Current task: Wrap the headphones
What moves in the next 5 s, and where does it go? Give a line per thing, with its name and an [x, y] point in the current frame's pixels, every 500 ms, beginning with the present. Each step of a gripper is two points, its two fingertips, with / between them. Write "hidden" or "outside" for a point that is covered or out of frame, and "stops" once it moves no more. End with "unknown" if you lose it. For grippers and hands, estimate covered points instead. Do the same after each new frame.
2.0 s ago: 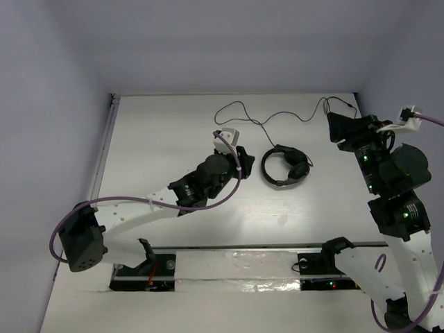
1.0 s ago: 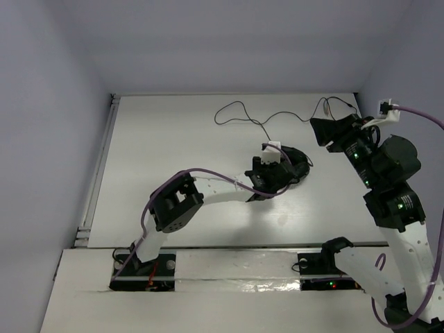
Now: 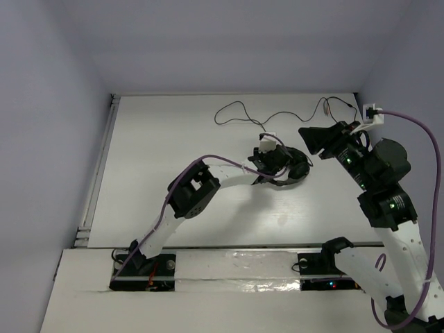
black wired headphones: [287, 165] [273, 163] [237, 136] [226, 135] [228, 132] [228, 132] [212, 150] [204, 148] [213, 160] [221, 168] [228, 172]
robot's left gripper: [259, 166]/[267, 166] [247, 168]/[250, 169] [197, 129]/[201, 129] [196, 124]/[200, 125] [200, 116]/[204, 117] [200, 114]/[204, 116] [181, 138]/[185, 139] [169, 139]/[174, 140] [175, 143]/[179, 143] [182, 147]/[186, 149] [220, 164]/[224, 166]
robot's right gripper: [300, 128]/[309, 127] [303, 128]/[303, 128] [278, 124]/[278, 124] [252, 135]/[261, 123] [240, 141]/[248, 130] [232, 138]/[232, 138] [286, 92]/[286, 92] [305, 96]/[305, 96] [320, 82]/[320, 82] [313, 72]/[313, 72] [306, 37]/[306, 37]

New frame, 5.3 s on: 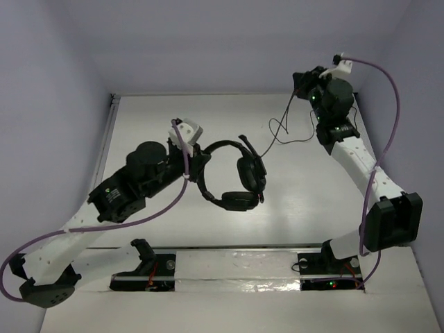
black wired headphones: [232, 175] [235, 124] [236, 91] [218, 74] [198, 74] [202, 99] [206, 117] [219, 145] [215, 143] [220, 126] [219, 131]
robot's left gripper: [207, 152]/[210, 155] [208, 111]/[211, 112] [218, 98]/[221, 97] [187, 80]/[190, 78] [164, 84]/[168, 83] [167, 105]/[171, 104] [171, 115]/[175, 114] [193, 136]/[197, 137] [182, 142]/[185, 142] [188, 120]/[192, 120] [189, 128]/[193, 128]
robot's right gripper: [296, 73]/[296, 73] [245, 129]/[245, 129] [221, 152]/[222, 150] [198, 193]/[199, 191] [206, 217]/[206, 217] [213, 211]/[213, 211] [223, 187]/[223, 187] [226, 163]/[226, 163] [236, 157]/[236, 157] [226, 178]/[226, 178] [233, 168]/[233, 168]

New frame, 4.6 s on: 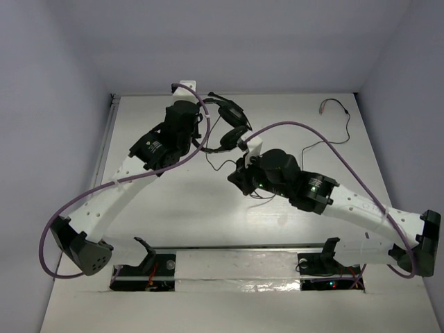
black wired headphones: [221, 123] [219, 133] [219, 144] [227, 161] [230, 164] [232, 162] [233, 153] [235, 130] [229, 99] [203, 76] [185, 69]
robot's left gripper: [187, 121]/[191, 121] [189, 132]/[192, 132] [189, 138]/[193, 139] [200, 151]/[204, 152] [206, 153]/[210, 155] [208, 150]/[212, 152] [209, 139]/[212, 141] [209, 117]/[213, 118] [205, 89]/[209, 90] [168, 73]/[171, 72] [157, 74]/[160, 72]
robot's right gripper: [228, 177]/[228, 177] [234, 166]/[234, 166] [243, 149]/[243, 149] [250, 125]/[250, 125] [256, 115]/[256, 115] [253, 123]/[255, 123] [247, 135]/[250, 133] [228, 144]/[230, 141] [220, 158]/[221, 156] [222, 172]/[223, 171] [210, 195]/[210, 195]

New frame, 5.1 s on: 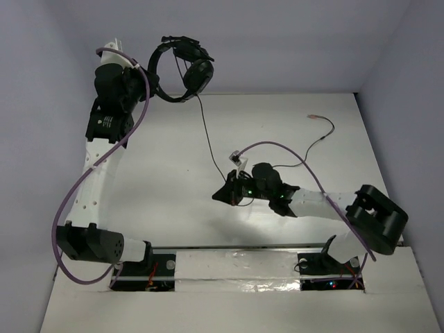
black wired headphones: [181, 69] [186, 99] [212, 128] [216, 153] [223, 161] [223, 158] [224, 143] [223, 114] [223, 93] [212, 72] [199, 66]
robot's left gripper: [154, 77]/[157, 76] [159, 105]/[163, 104] [184, 124]/[188, 124] [187, 145]/[191, 146] [198, 149]/[202, 150] [199, 146]/[203, 147] [201, 130]/[205, 131] [197, 100]/[201, 101] [196, 85]/[199, 86] [180, 75]/[183, 74] [168, 71]/[172, 70]
robot's right gripper: [211, 198]/[211, 198] [215, 197]/[215, 197] [236, 168]/[236, 168] [248, 142]/[248, 142] [249, 128]/[249, 128] [253, 135]/[253, 135] [238, 141]/[240, 140] [224, 146]/[226, 144] [221, 160]/[223, 159] [211, 176]/[213, 174] [213, 194]/[213, 194]

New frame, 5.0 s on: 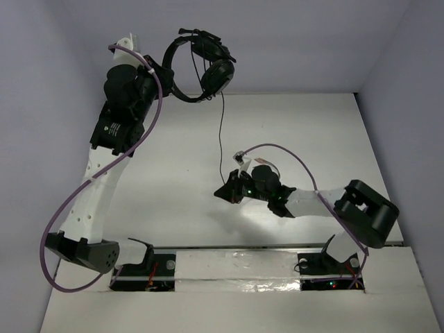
black wired headphones: [199, 66] [191, 82] [201, 99] [221, 125] [227, 151] [231, 162] [233, 162] [233, 154] [228, 142] [229, 127] [231, 114]
robot's left gripper: [168, 71]/[172, 70] [162, 89]/[166, 88] [171, 101]/[175, 101] [189, 122]/[192, 122] [200, 143]/[204, 144] [201, 149]/[204, 150] [208, 148]/[211, 149] [204, 135]/[208, 136] [199, 128]/[203, 129] [201, 115]/[205, 116] [201, 100]/[205, 101]
robot's right gripper: [213, 194]/[213, 194] [218, 207]/[218, 207] [229, 186]/[229, 186] [245, 152]/[245, 152] [253, 128]/[253, 128] [255, 119]/[255, 119] [252, 131]/[253, 130] [260, 130]/[260, 130] [256, 131]/[256, 131] [241, 142]/[245, 140] [235, 151]/[241, 149]

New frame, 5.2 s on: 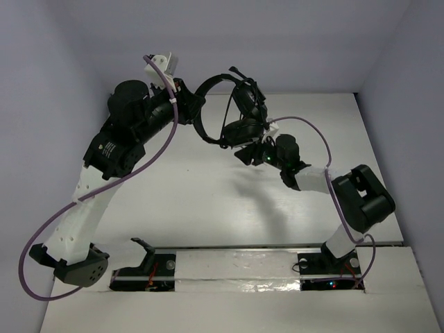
black wired headphones: [231, 109] [232, 106] [233, 100] [235, 91] [236, 94] [231, 89] [217, 82] [210, 96] [212, 119] [222, 150] [225, 160]
robot's left gripper: [201, 97]/[205, 98] [202, 94]/[206, 95] [201, 88]/[205, 89] [203, 78]/[208, 79] [205, 81]/[209, 82] [199, 81]/[203, 81] [176, 77]/[180, 76] [172, 95]/[177, 95] [182, 116]/[186, 116] [193, 140]/[197, 141] [198, 154]/[202, 156]
robot's right gripper: [234, 153]/[241, 151] [230, 151]/[236, 149] [253, 146]/[253, 146] [250, 156]/[259, 154] [222, 168]/[232, 162] [217, 161]/[217, 161] [214, 183]/[214, 183] [217, 200]/[217, 200] [233, 178]/[233, 178] [243, 161]/[243, 161] [253, 143]/[253, 143]

